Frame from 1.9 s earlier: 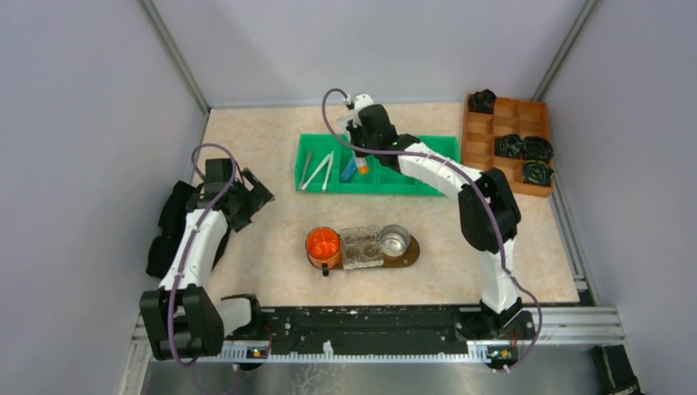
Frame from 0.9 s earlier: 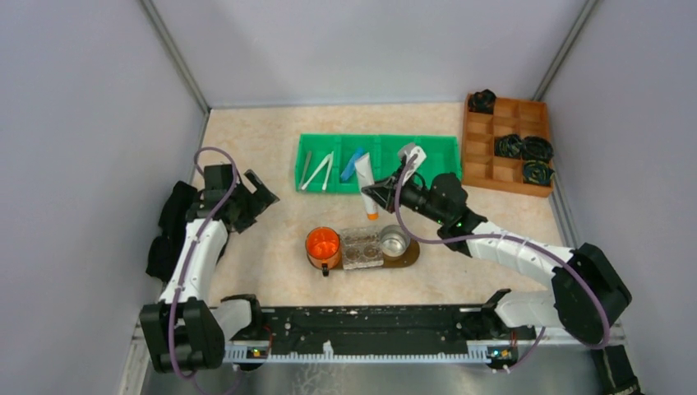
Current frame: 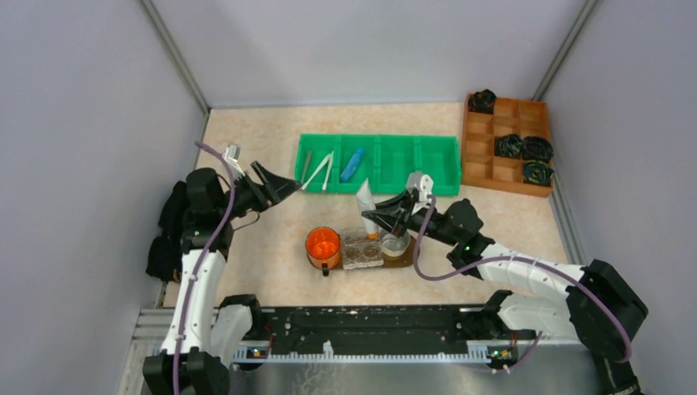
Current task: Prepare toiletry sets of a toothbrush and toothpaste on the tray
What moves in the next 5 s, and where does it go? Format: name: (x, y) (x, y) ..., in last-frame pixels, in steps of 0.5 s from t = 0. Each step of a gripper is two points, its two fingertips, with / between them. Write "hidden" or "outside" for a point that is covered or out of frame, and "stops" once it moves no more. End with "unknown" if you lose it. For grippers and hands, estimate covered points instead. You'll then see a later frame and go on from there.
white toothpaste tube with orange cap: (368, 208) (359, 214) (358, 209) (357, 204) (356, 203) stops
left gripper: (302, 184)/(285, 197) (334, 196)/(331, 203) (333, 191)/(328, 198) (331, 186)/(326, 193) (339, 192)/(334, 200) (341, 194)/(338, 202) (342, 194)/(340, 200) (343, 193)/(341, 197) (344, 192)/(342, 194) stops
right gripper: (363, 213)/(365, 217) (356, 217)/(356, 221) (357, 212)/(355, 217) (358, 206)/(354, 212) (357, 205)/(352, 210) (356, 204)/(351, 210) (357, 205)/(352, 212) (357, 205)/(352, 212) (357, 205)/(352, 212) (354, 202)/(348, 209) (353, 203)/(346, 210)

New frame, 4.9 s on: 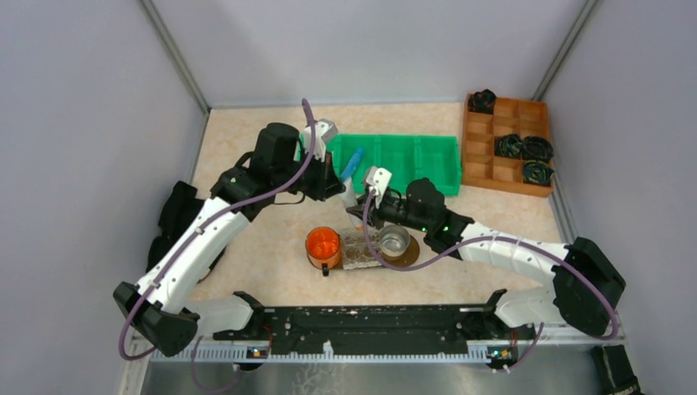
white toothpaste tube with orange cap: (351, 203) (352, 205) (354, 207) (357, 211) (360, 217) (355, 215) (351, 218) (351, 226) (351, 234) (352, 240) (353, 242)
left gripper: (346, 189)/(345, 191) (352, 191)/(351, 193) (357, 192)/(356, 195) (359, 195)/(358, 197) (359, 198)/(358, 201) (355, 198)/(354, 200) (352, 202)/(351, 204) (352, 210)/(351, 213) (353, 219)/(352, 222) (355, 220)/(349, 226) (356, 222)/(345, 228)
right gripper: (353, 203)/(346, 210) (353, 207)/(346, 214) (354, 210)/(345, 218) (359, 207)/(350, 220) (368, 199)/(358, 221) (380, 196)/(367, 218) stops

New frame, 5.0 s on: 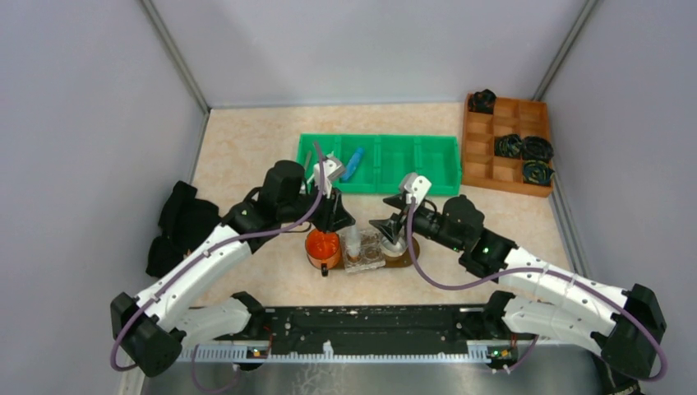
left gripper: (356, 222)/(345, 228) (351, 229)/(338, 236) (343, 254)/(329, 261) (343, 276)/(329, 281) (347, 285)/(336, 288) (353, 277)/(346, 279) (355, 274)/(348, 276) (356, 272)/(349, 274) (355, 266)/(343, 271) (355, 246)/(332, 253) (343, 238)/(316, 248)
right gripper: (383, 200)/(369, 222) (400, 189)/(379, 204) (421, 180)/(400, 184) (429, 180)/(407, 180) (429, 181)/(407, 181) (429, 183)/(407, 183) (428, 185)/(406, 185) (427, 185)/(406, 185) (427, 186)/(404, 186) (405, 162)/(382, 163) (383, 154)/(362, 157)

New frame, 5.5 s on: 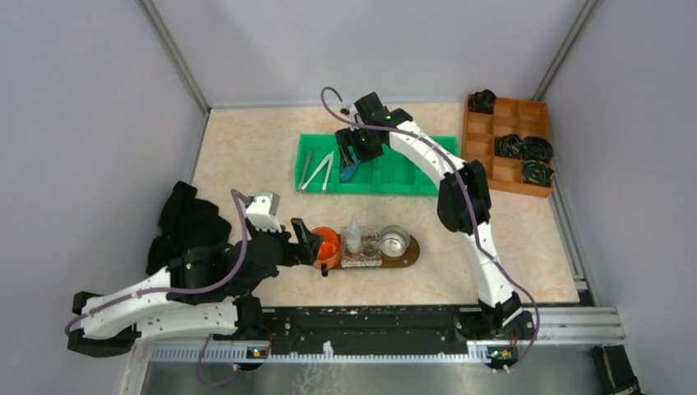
left gripper: (322, 240)/(296, 254) (315, 240)/(293, 256) (313, 241)/(292, 258) (312, 242)/(292, 259) (312, 242)/(292, 260) (311, 242)/(292, 261) (311, 242)/(292, 261) (309, 242)/(288, 261) (307, 241)/(285, 262) stops

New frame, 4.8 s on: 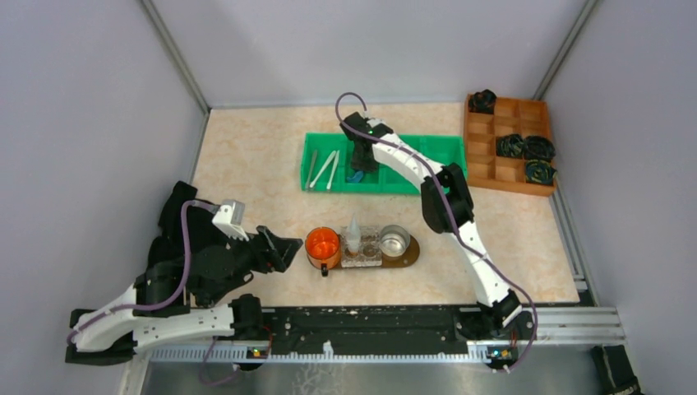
blue toothpaste tube: (362, 167) (359, 163) (355, 152) (364, 120) (376, 129) (386, 138) (395, 147) (395, 154) (390, 163) (387, 162) (393, 144)
left gripper: (302, 241)/(280, 262) (305, 242)/(283, 262) (311, 243)/(291, 262) (327, 242)/(301, 255) (347, 224)/(318, 230) (368, 205)/(336, 202) (387, 190)/(352, 179) (392, 190)/(358, 178) (392, 186)/(364, 176) (388, 183)/(374, 179) (392, 165)/(379, 160)
right gripper: (365, 171)/(356, 168) (363, 166)/(355, 162) (360, 152)/(352, 149) (363, 127)/(358, 122) (374, 135)/(370, 131) (383, 145)/(379, 140) (390, 154)/(387, 150) (390, 162)/(387, 158) (385, 173)/(383, 168) (382, 173)/(380, 169) (387, 155)/(385, 151)

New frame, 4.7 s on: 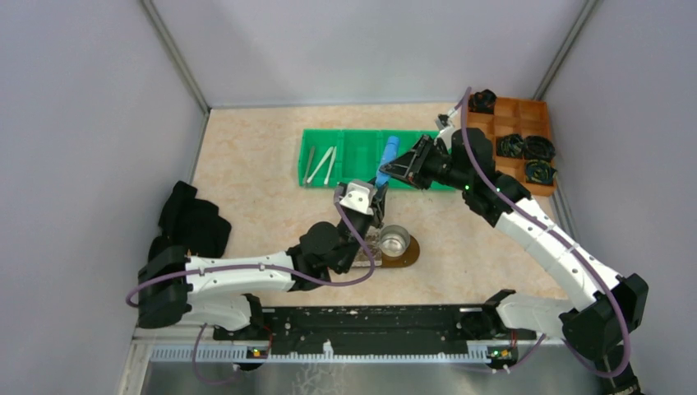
blue toothpaste tube: (388, 161) (397, 129) (408, 134) (405, 143) (403, 146) (402, 140) (407, 143) (413, 159) (420, 171) (419, 124) (415, 125)
left gripper: (388, 182)/(375, 178) (395, 149)/(383, 143) (405, 149)/(394, 143) (403, 158)/(393, 151) (399, 160)/(391, 154) (397, 154)/(393, 150) (401, 155)/(398, 153) (407, 168)/(404, 166) (413, 177)/(411, 175) (410, 133)/(407, 130) (406, 130)/(403, 128)
right gripper: (382, 172)/(380, 168) (392, 140)/(389, 136) (402, 143)/(399, 139) (399, 151)/(397, 147) (396, 153)/(394, 149) (395, 147)/(393, 143) (401, 150)/(399, 144) (412, 168)/(407, 159) (426, 192)/(415, 178) (429, 225)/(414, 217) (446, 221)/(430, 206)

